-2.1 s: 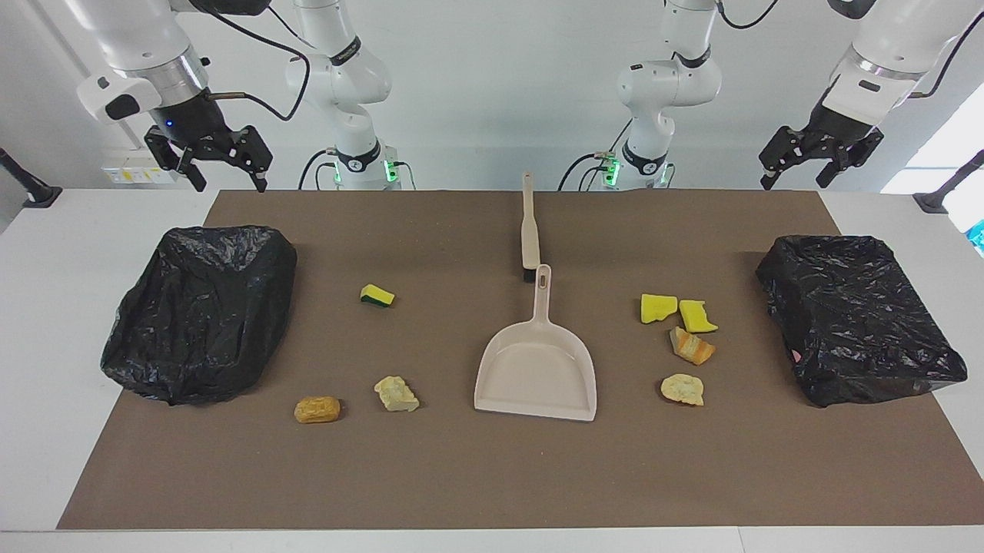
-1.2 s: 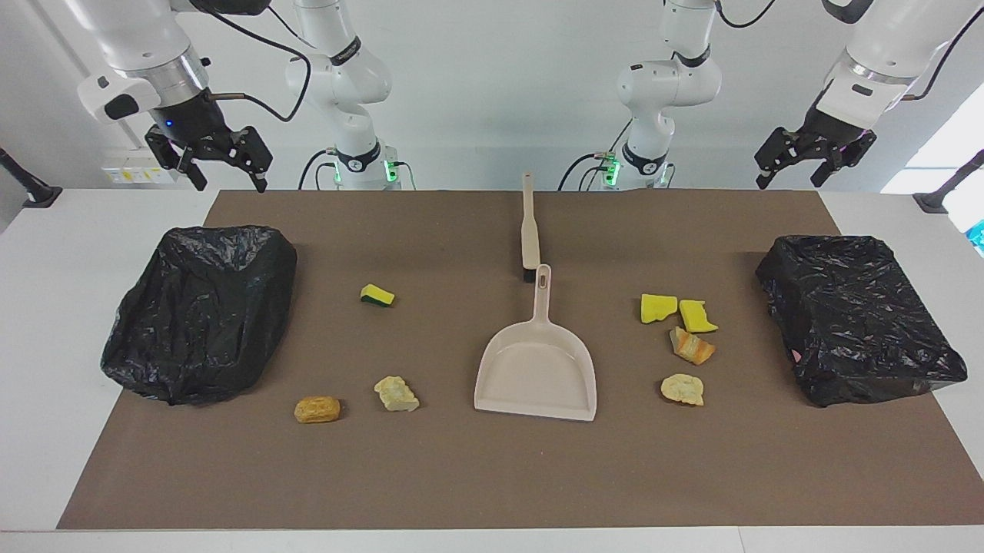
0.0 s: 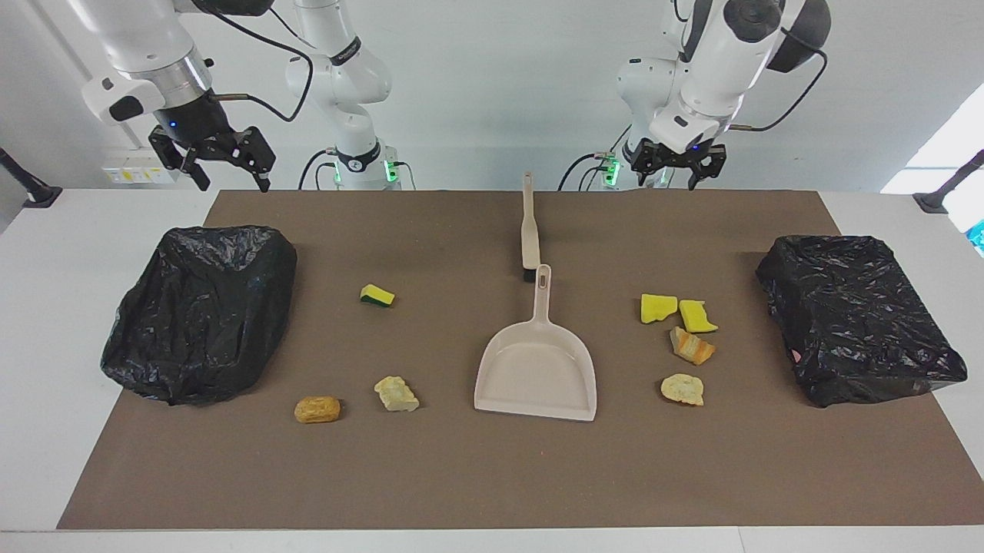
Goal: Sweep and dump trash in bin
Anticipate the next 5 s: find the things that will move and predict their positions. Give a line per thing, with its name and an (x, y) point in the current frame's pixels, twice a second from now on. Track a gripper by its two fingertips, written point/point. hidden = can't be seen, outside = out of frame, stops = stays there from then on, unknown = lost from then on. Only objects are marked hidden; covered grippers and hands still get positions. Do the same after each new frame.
beige hand brush: (529, 235) (529, 235) (529, 235) (529, 235) (529, 235) (536, 238) (579, 231) (648, 234) (724, 269) (758, 296) (741, 309)
robot's left gripper: (643, 183)/(689, 186) (579, 185)/(622, 187) (535, 199)/(573, 202) (512, 200)/(547, 203) (518, 201)/(539, 203) (528, 204)/(538, 204) (570, 189)/(581, 190) (639, 185)/(650, 185) (706, 227)/(718, 225) (733, 251)/(745, 250) (724, 268)/(735, 267)
robot's right gripper: (208, 187)/(264, 189) (215, 188)/(271, 189) (290, 207)/(346, 205) (336, 252)/(389, 248) (348, 264)/(400, 259) (353, 266)/(405, 261) (405, 279)/(454, 277) (473, 286)/(519, 287) (520, 286)/(563, 289) (519, 297)/(556, 299) (532, 300)/(543, 301)

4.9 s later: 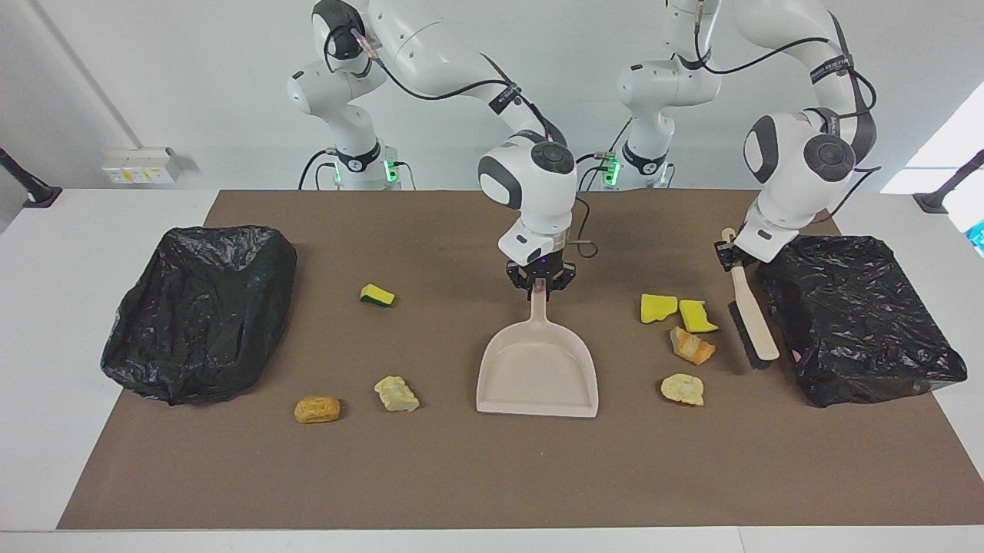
beige dustpan: (537, 363) (537, 364) (537, 366) (521, 359) (514, 332) (506, 310) (488, 313) (498, 313) (505, 315) stops
beige hand brush: (750, 310) (719, 307) (680, 304) (722, 308) (740, 308) (713, 298) (662, 284) (612, 283) (574, 281) (604, 288) (701, 320)
yellow sponge wedge: (658, 307) (658, 307) (624, 309) (623, 309) (623, 309) (619, 309) (610, 310) (569, 318) (533, 318) (525, 318) (524, 318)
notched yellow sponge piece: (696, 316) (693, 313) (653, 309) (655, 310) (655, 310) (650, 310) (639, 310) (595, 313) (558, 315) stops
orange striped bread piece: (692, 346) (692, 346) (657, 344) (657, 344) (657, 344) (657, 344) (657, 344) (648, 347) stops
robot's left gripper: (727, 267)/(739, 266) (700, 268)/(711, 267) (658, 264)/(669, 263) (679, 269)/(690, 267) (723, 268)/(733, 265) (691, 257)/(701, 255) (643, 243)/(653, 242) (590, 246)/(600, 245) (558, 246)/(568, 245) (575, 246)/(586, 245) (676, 276)/(688, 273)
robot's right gripper: (529, 299)/(546, 300) (530, 301)/(541, 302) (523, 301)/(544, 302) (509, 298)/(523, 296) (450, 279)/(461, 270) (444, 291)/(447, 279) (426, 305)/(427, 293) (437, 307)/(438, 294) stops

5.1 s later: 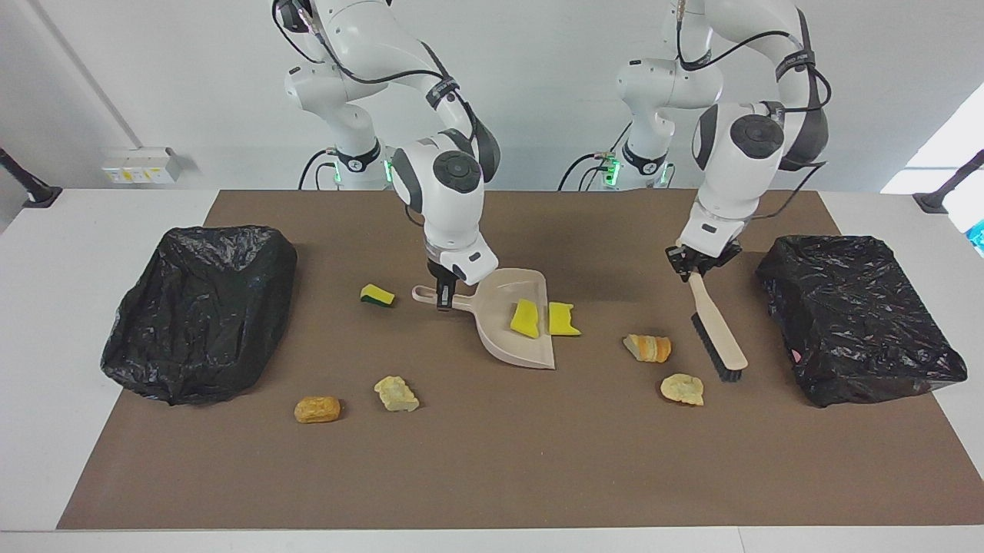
beige dustpan: (506, 315) (506, 315) (506, 315) (506, 315) (509, 315) (517, 316) (517, 316) (512, 316) (476, 310) (399, 309) (300, 294)
beige hand brush: (715, 324) (729, 364) (704, 356) (664, 336) (615, 321) (572, 303) (567, 299) (569, 299) (606, 285) (610, 249) (580, 243)
yellow sponge wedge: (524, 318) (524, 318) (524, 318) (524, 318) (527, 318) (504, 304) (504, 304) (499, 304) (462, 298) (386, 298) (291, 284)
notched yellow sponge piece: (563, 320) (563, 320) (563, 320) (563, 320) (558, 315) (541, 300) (536, 300) (529, 298) (494, 290) (420, 287) (329, 272)
orange striped bread piece: (647, 347) (647, 347) (647, 347) (632, 346) (587, 336) (538, 324) (538, 324) (532, 322) (499, 315) (426, 313) (331, 300)
pale oval bread piece: (683, 389) (683, 389) (683, 389) (644, 372) (596, 359) (541, 349) (544, 347) (539, 346) (507, 339) (432, 339) (334, 324)
robot's left gripper: (686, 279)/(698, 277) (707, 315)/(720, 315) (686, 311)/(698, 311) (643, 295)/(654, 294) (597, 282)/(608, 281) (558, 264)/(569, 264) (551, 261)/(561, 260) (555, 262)/(565, 261) (586, 241)/(597, 240) (594, 208)/(605, 207) (566, 208)/(577, 207)
robot's right gripper: (443, 310)/(445, 298) (443, 310)/(444, 298) (443, 310)/(444, 298) (443, 310)/(445, 298) (446, 311)/(447, 299) (452, 312)/(453, 300) (453, 313)/(454, 301) (445, 312)/(447, 300) (403, 307)/(405, 295) (324, 312)/(326, 298) (215, 299)/(218, 285)

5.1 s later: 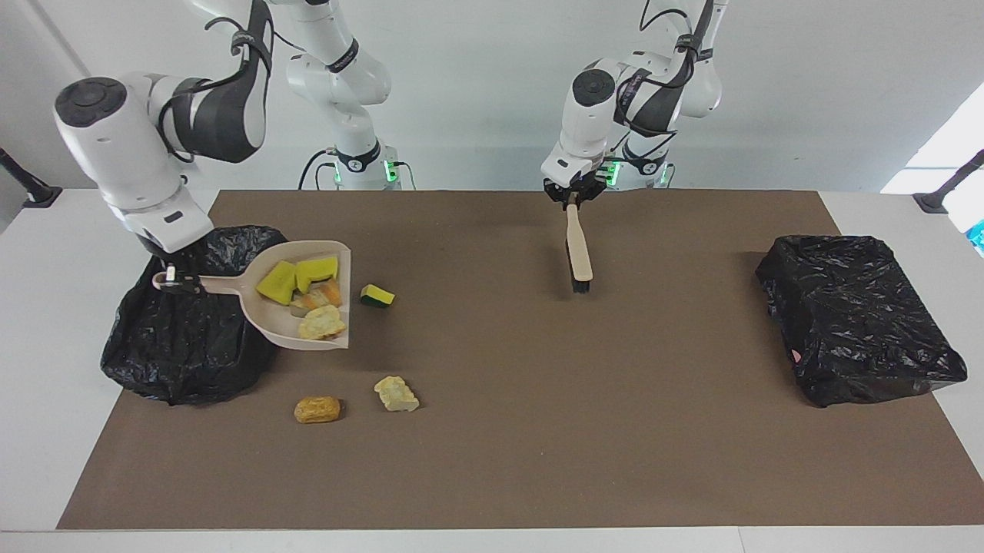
beige dustpan: (288, 292) (204, 266) (165, 263) (145, 269) (133, 255) (106, 237) (125, 250) (120, 243) (125, 234) (176, 236) (262, 257)
yellow sponge wedge: (278, 283) (192, 255) (163, 253) (160, 263) (165, 257) (146, 243) (169, 260) (180, 262) (181, 270) (171, 278) (169, 281)
notched yellow sponge piece: (317, 270) (232, 244) (208, 251) (214, 273) stops
orange striped bread piece: (318, 298) (232, 270) (204, 277) (200, 298) stops
pale oval bread piece: (321, 323) (231, 293) (195, 301) (175, 321) (209, 322) stops
robot's left gripper: (564, 208)/(574, 207) (553, 212)/(563, 211) (547, 215)/(562, 214) (539, 215)/(575, 213) (578, 255)/(614, 248) (628, 269)/(663, 262) (694, 262)/(731, 258) (763, 222)/(806, 219) (792, 186)/(842, 185) stops
robot's right gripper: (200, 295)/(204, 281) (108, 263)/(114, 250) (55, 245)/(61, 231) (49, 236)/(59, 222) (37, 213)/(47, 199) (9, 184)/(18, 170) (45, 209)/(52, 196) (28, 193)/(34, 179) (18, 182)/(27, 169) (81, 182)/(93, 171) (192, 196)/(208, 188)

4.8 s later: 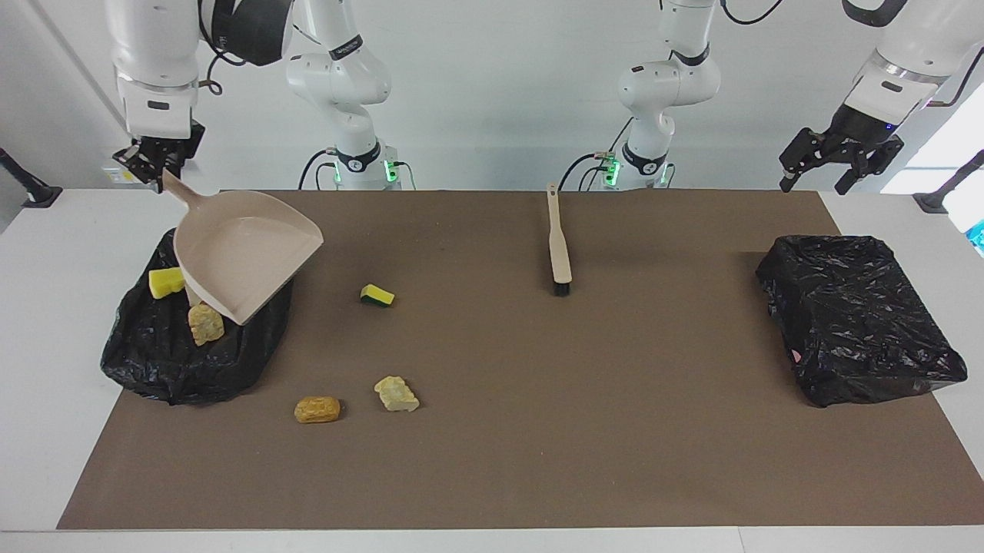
beige dustpan: (240, 249) (314, 276) (380, 323) (475, 338) (520, 360) (539, 373) stops
robot's left gripper: (788, 188)/(839, 190) (794, 187)/(845, 186) (795, 192)/(846, 191) (790, 193)/(841, 192) (788, 192)/(840, 193) (786, 194)/(837, 194) (786, 194)/(837, 195) (776, 206)/(828, 207) (752, 247)/(805, 249) (675, 287)/(726, 290) (610, 291)/(658, 299)
robot's right gripper: (158, 189)/(173, 181) (263, 209)/(280, 203) (350, 247)/(367, 244) (461, 269)/(476, 268) (519, 290)/(534, 291) (528, 308)/(544, 308) (517, 306)/(560, 305) (517, 268)/(561, 266) (519, 216)/(560, 215) (531, 195)/(571, 195) (533, 214)/(570, 213)

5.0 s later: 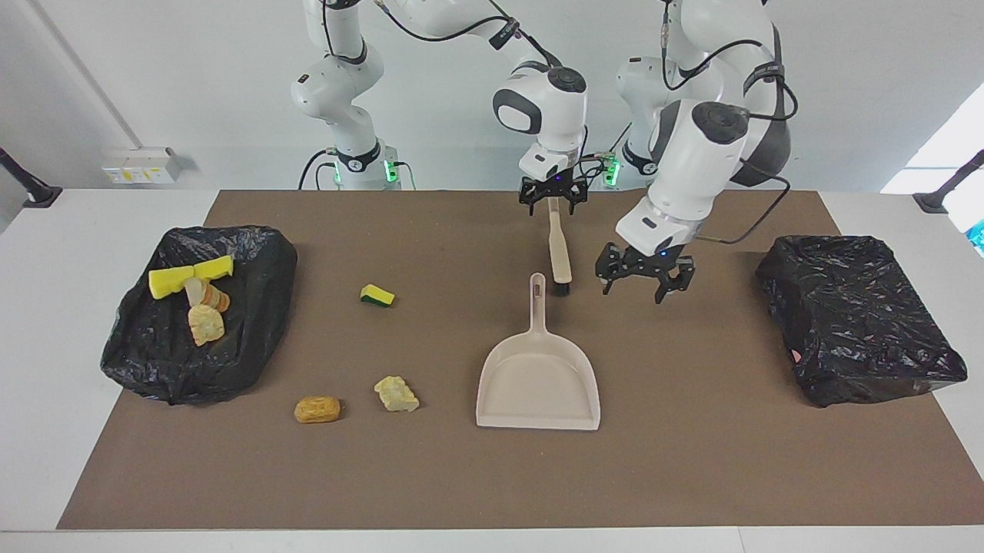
beige dustpan: (538, 375) (538, 375) (538, 375) (538, 375) (538, 375) (538, 370) (549, 373) (549, 376) (549, 378) (553, 379) (561, 381)
beige hand brush: (560, 246) (560, 246) (558, 246) (535, 247) (502, 250) (445, 252) (388, 271) (319, 333) (279, 382) (315, 383) (366, 366)
golden brown bread roll: (317, 409) (317, 409) (317, 409) (317, 409) (317, 409) (317, 409) (317, 409) (317, 409) (317, 408) (338, 399) (384, 381)
robot's left gripper: (611, 291)/(659, 299) (565, 306)/(610, 316) (533, 308)/(576, 317) (522, 306)/(563, 315) (525, 307)/(552, 313) (557, 305)/(560, 306) (591, 298)/(594, 300) (587, 303)/(603, 309) (577, 304)/(609, 315) (583, 310)/(598, 316) (592, 312)/(606, 319)
robot's right gripper: (533, 214)/(570, 213) (535, 214)/(566, 213) (545, 217)/(555, 216) (525, 215)/(535, 215) (491, 216)/(501, 215) (430, 213)/(441, 212) (377, 231)/(388, 230) (315, 284)/(329, 281) (255, 345)/(269, 342) (289, 340)/(302, 337) (358, 317)/(369, 312)

